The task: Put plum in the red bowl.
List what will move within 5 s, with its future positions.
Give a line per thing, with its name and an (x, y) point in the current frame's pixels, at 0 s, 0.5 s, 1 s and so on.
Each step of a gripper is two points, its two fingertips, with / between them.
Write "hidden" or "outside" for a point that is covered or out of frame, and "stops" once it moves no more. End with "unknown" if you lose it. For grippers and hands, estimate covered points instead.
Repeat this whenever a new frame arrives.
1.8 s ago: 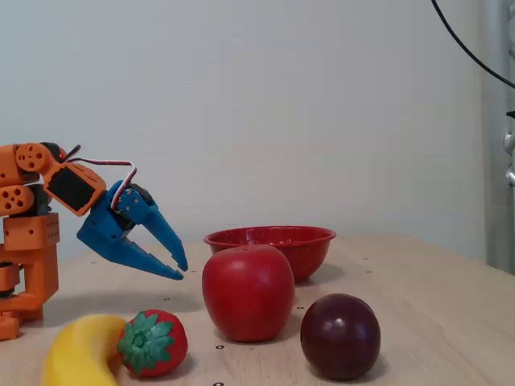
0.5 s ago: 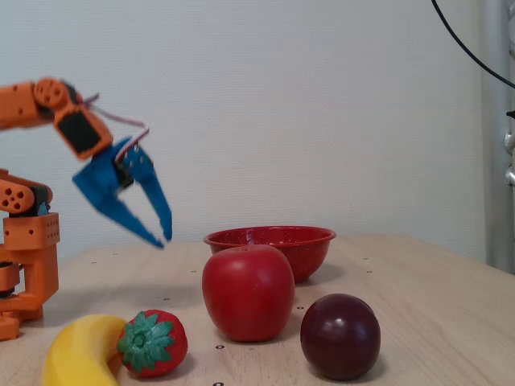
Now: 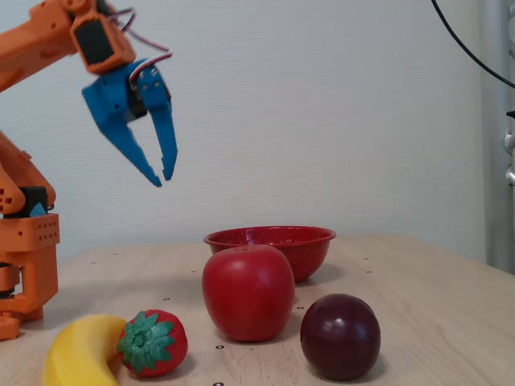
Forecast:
dark purple plum: (340, 336) (340, 336) (340, 336) (340, 336) (340, 336) (340, 336) (340, 336) (340, 336) (337, 337) (327, 338) (302, 267)
blue robot gripper: (159, 186)/(168, 179) (192, 201)/(201, 195) (220, 273)/(315, 255) (242, 314)/(368, 261) (263, 350)/(412, 270) (277, 367)/(419, 289) (288, 375)/(427, 294) (291, 376)/(428, 298) (291, 375)/(414, 317) (292, 375)/(387, 348) (274, 303)/(355, 272)

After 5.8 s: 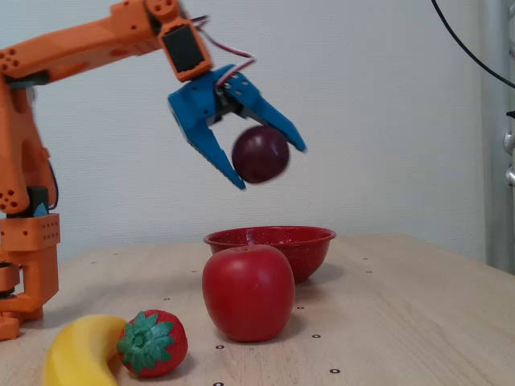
dark purple plum: (260, 154) (252, 168) (252, 189) (264, 222) (277, 254) (280, 251) stops
blue robot gripper: (244, 189)/(304, 150) (242, 198)/(283, 162) (242, 209)/(273, 176) (245, 226)/(283, 193) (249, 243)/(293, 211) (238, 188)/(254, 174) (223, 199)/(228, 191) (205, 253)/(209, 244) (204, 249)/(207, 239) (181, 279)/(185, 270) (181, 279)/(185, 270)

